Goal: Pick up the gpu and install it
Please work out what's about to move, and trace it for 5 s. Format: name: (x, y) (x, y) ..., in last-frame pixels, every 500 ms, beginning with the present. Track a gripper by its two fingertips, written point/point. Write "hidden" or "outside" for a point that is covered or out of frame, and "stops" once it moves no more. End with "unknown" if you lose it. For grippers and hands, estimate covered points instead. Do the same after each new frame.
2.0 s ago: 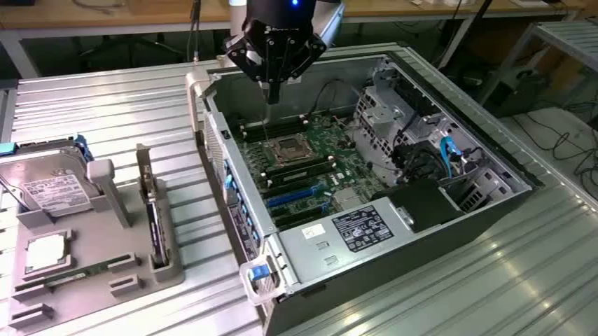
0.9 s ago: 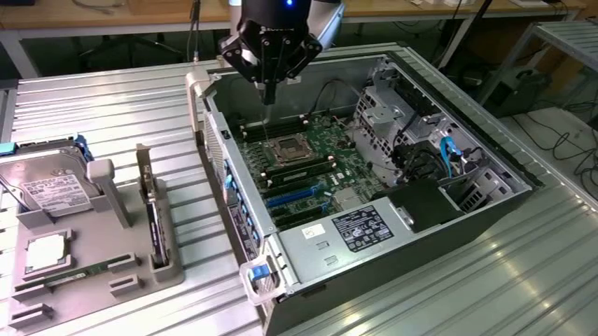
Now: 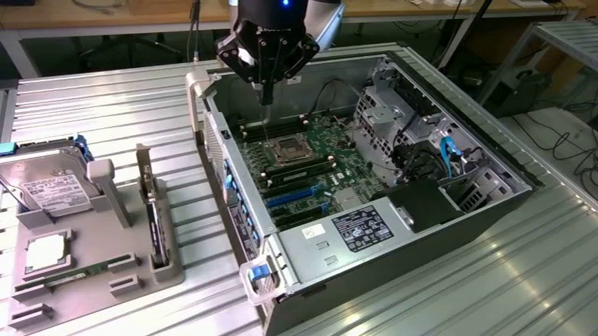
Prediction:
gripper: (266, 102)/(266, 102) (264, 103)/(264, 103) (262, 103)/(262, 103) (261, 103)/(260, 103) (259, 103)/(259, 104) (258, 104)/(258, 104) (257, 104)/(256, 104) (255, 104)/(255, 104) (254, 105)/(254, 105) stops

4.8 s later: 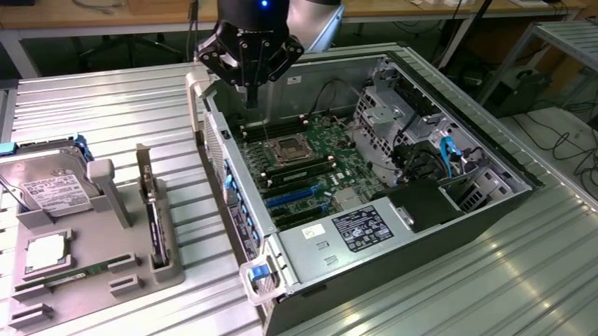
gripper: (252, 105)/(251, 105) (249, 106)/(249, 106) (246, 106)/(245, 106) (241, 107)/(241, 107) (236, 108)/(236, 108) (231, 109)/(231, 109) (227, 110)/(227, 110) (224, 111)/(223, 111) (219, 112)/(219, 112) (216, 113)/(215, 113) (212, 113)/(211, 113)

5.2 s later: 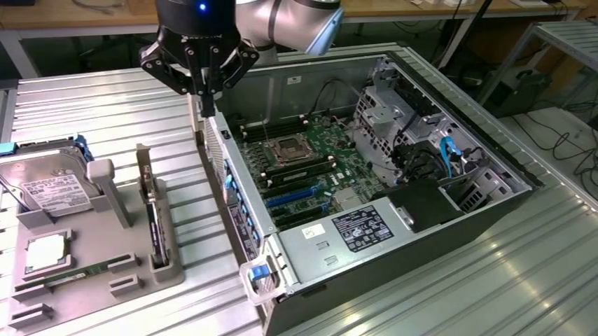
gripper: (210, 114)/(209, 114) (206, 115)/(205, 115) (200, 116)/(200, 116) (195, 117)/(195, 117) (190, 118)/(190, 118) (186, 119)/(185, 119) (181, 120)/(181, 121) (177, 122)/(176, 122) (172, 123)/(172, 123) (167, 124)/(167, 124) (163, 125)/(162, 125)

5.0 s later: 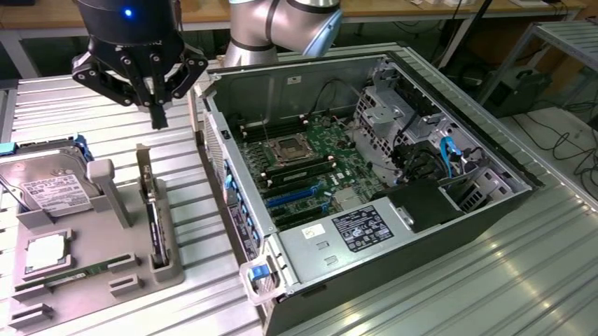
gripper: (163, 125)/(162, 125) (157, 126)/(157, 126) (152, 128)/(151, 128) (146, 130)/(146, 130) (141, 132)/(140, 132) (135, 134)/(135, 134) (129, 136)/(129, 136) (121, 138)/(120, 138) stops

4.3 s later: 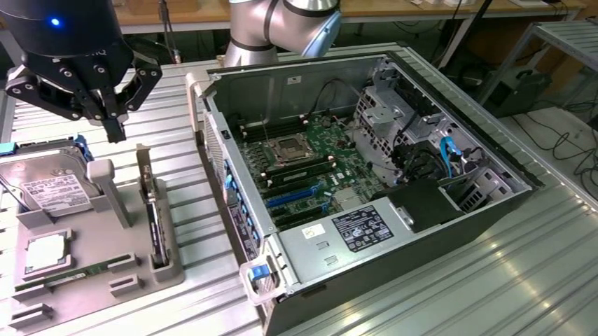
gripper: (119, 138)/(119, 138) (119, 138)/(119, 138) (128, 137)/(110, 140) (139, 133)/(97, 141) (142, 132)/(94, 141) (142, 132)/(94, 141) (142, 133)/(94, 142) (143, 136)/(95, 145) (144, 140)/(97, 149) (145, 143)/(98, 153) (146, 148)/(100, 157)

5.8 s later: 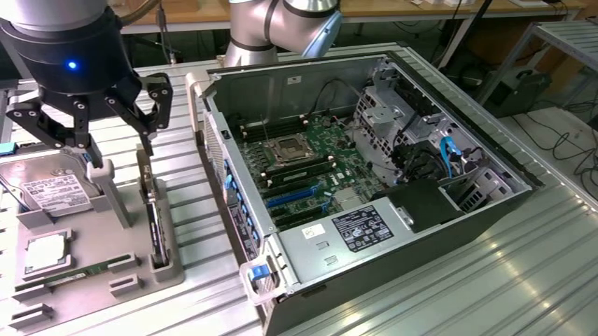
gripper: (148, 153)/(102, 163) (149, 156)/(104, 166) (150, 159)/(105, 169) (150, 161)/(106, 171) (151, 164)/(107, 175) (152, 169)/(108, 180) (153, 173)/(109, 184) (154, 176)/(110, 186) (155, 178)/(111, 188) stops

